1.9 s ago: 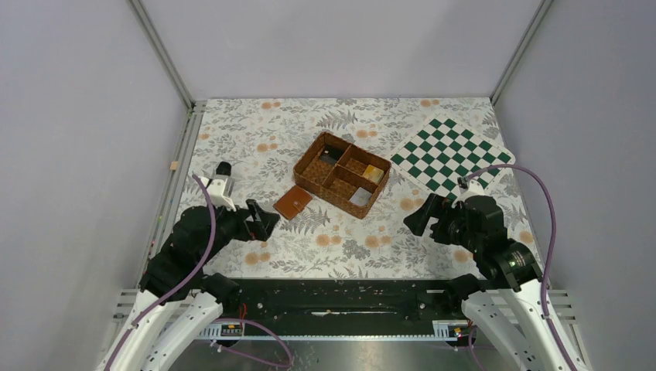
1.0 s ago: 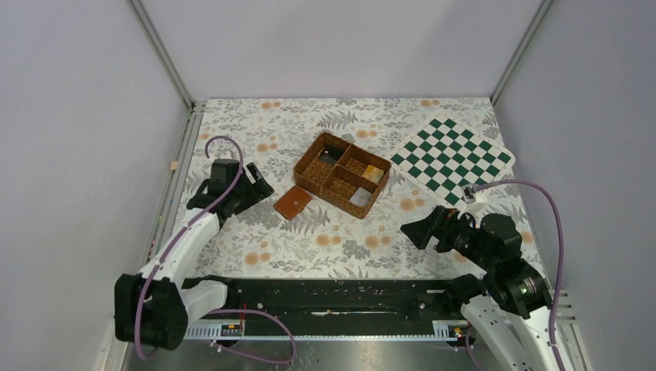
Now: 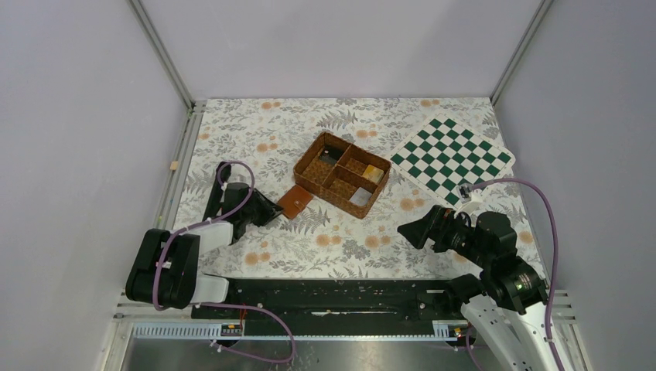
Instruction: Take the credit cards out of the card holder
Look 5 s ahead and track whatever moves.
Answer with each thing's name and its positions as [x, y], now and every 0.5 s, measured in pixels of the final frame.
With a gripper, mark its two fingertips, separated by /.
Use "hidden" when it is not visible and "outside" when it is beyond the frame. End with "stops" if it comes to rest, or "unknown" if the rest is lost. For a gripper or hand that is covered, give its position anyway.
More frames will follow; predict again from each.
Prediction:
brown leather card holder: [294, 201] [293, 202] [293, 202] [293, 202] [295, 204] [299, 207] [300, 208] [299, 208] [314, 215] [333, 223] [343, 228]
robot's left gripper: [280, 211]/[282, 209] [279, 211]/[279, 211] [271, 216]/[276, 211] [274, 187]/[280, 182] [280, 195]/[287, 190] [288, 216]/[296, 212] [272, 198]/[282, 191] [283, 193]/[291, 188] [297, 202]/[305, 199] [319, 218]/[326, 217] [324, 228]/[332, 227]
robot's right gripper: [399, 228]/[419, 227] [399, 229]/[419, 229] [399, 232]/[419, 232] [403, 232]/[423, 232] [402, 230]/[422, 231] [399, 235]/[419, 237] [400, 239]/[419, 240] [401, 240]/[421, 241] [401, 243]/[420, 244] [396, 241]/[410, 244] [384, 234]/[396, 240]

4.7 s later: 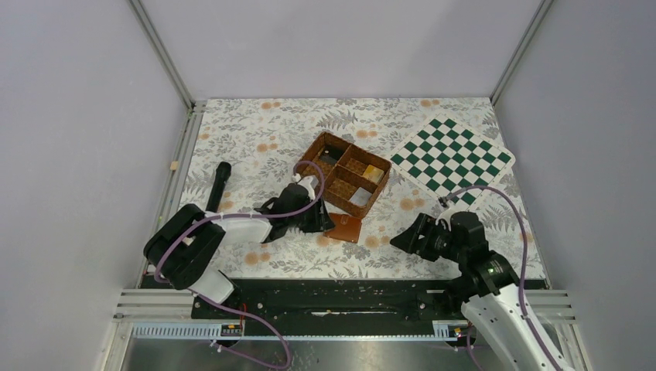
brown leather card holder: [343, 228] [343, 228] [343, 228] [339, 227] [337, 227] [337, 228] [338, 228] [338, 233] [336, 243] [337, 250] [337, 250]
robot's left gripper: [327, 226]/[334, 225] [320, 229]/[328, 227] [318, 232]/[327, 230] [308, 230]/[317, 227] [309, 223]/[319, 220] [320, 219]/[329, 216] [322, 219]/[331, 217] [325, 225]/[333, 224] [324, 233]/[333, 233] [321, 227]/[329, 226] [321, 241]/[326, 240]
robot's right gripper: [390, 241]/[405, 245] [377, 232]/[388, 237] [362, 228]/[372, 233] [348, 233]/[355, 235] [336, 254]/[347, 253] [360, 232]/[376, 232] [353, 225]/[365, 225] [348, 239]/[355, 238] [344, 261]/[350, 260] [344, 246]/[354, 243] [339, 244]/[351, 240]

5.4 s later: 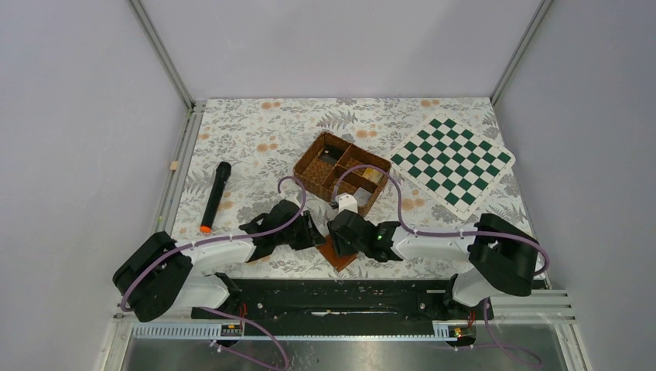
robot's left gripper: [321, 242]/[325, 241] [321, 242]/[326, 241] [321, 242]/[325, 241] [308, 238]/[324, 236] [317, 240]/[335, 238] [321, 243]/[335, 242] [312, 242]/[325, 241] [300, 245]/[315, 244] [293, 248]/[306, 246] [301, 240]/[313, 240] [323, 234]/[334, 236]
robot's right gripper: [333, 245]/[344, 240] [337, 243]/[344, 240] [347, 240]/[347, 240] [353, 236]/[353, 236] [350, 238]/[350, 238] [349, 238]/[349, 238] [368, 245]/[368, 245] [373, 248]/[373, 248] [374, 248]/[374, 248] [373, 249]/[373, 249] [357, 238]/[357, 238]

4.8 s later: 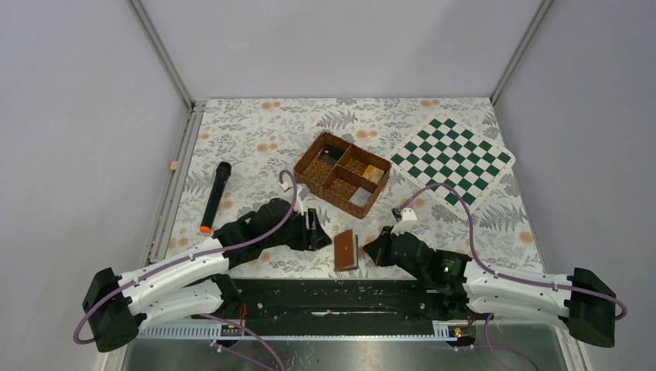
robot's left gripper: [319, 239]/[330, 240] [323, 237]/[334, 238] [326, 243]/[337, 244] [331, 248]/[339, 248] [334, 249]/[341, 249] [337, 252]/[343, 252] [332, 252]/[342, 252] [333, 253]/[337, 253] [346, 254]/[349, 254] [360, 262]/[363, 262] [363, 261]/[367, 262]
robot's right gripper: [365, 246]/[365, 246] [356, 241]/[356, 241] [375, 248]/[375, 248] [381, 250]/[381, 250] [385, 252]/[385, 252] [389, 256]/[389, 256] [389, 255]/[389, 255] [389, 255]/[389, 255] [389, 255]/[389, 255] [384, 249]/[389, 250] [373, 244]/[377, 244]

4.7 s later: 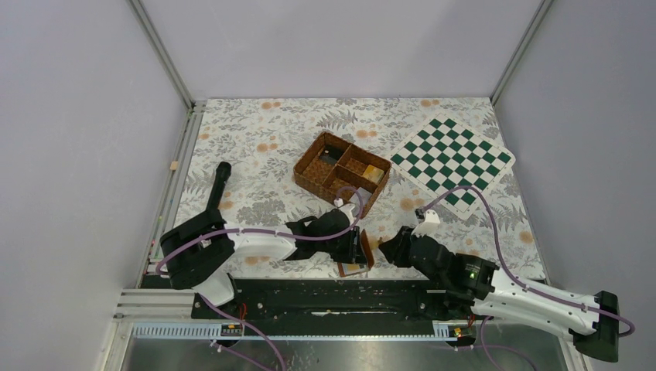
robot's left gripper: [363, 261]/[366, 262] [364, 259]/[368, 260] [372, 252]/[375, 253] [369, 253]/[373, 254] [369, 252]/[373, 253] [356, 248]/[361, 248] [354, 252]/[358, 252] [354, 253]/[359, 254] [355, 252]/[360, 253] [355, 252]/[360, 253] [350, 254]/[354, 254]
robot's right gripper: [380, 245]/[384, 245] [375, 244]/[378, 244] [377, 244]/[380, 243] [374, 248]/[391, 243] [373, 252]/[385, 248] [367, 256]/[367, 256] [367, 261]/[370, 261] [372, 250]/[378, 251] [361, 258]/[363, 258] [365, 254]/[367, 253] [363, 257]/[369, 256]

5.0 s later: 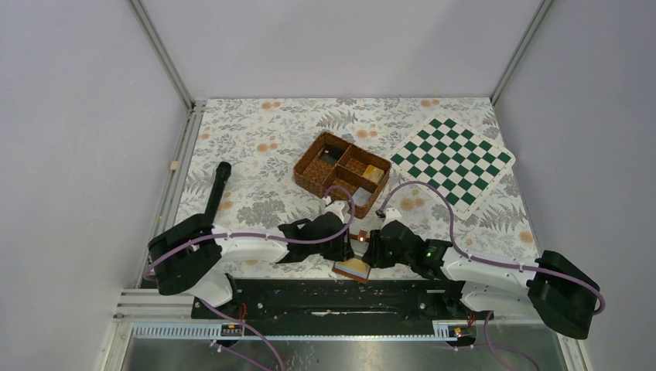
robot's right gripper: [362, 258]/[368, 257] [356, 260]/[361, 259] [350, 251]/[361, 246] [357, 250]/[372, 239] [353, 252]/[367, 238] [361, 246]/[361, 246] [374, 254]/[374, 254] [378, 257]/[379, 257] [380, 256]/[385, 258] stops

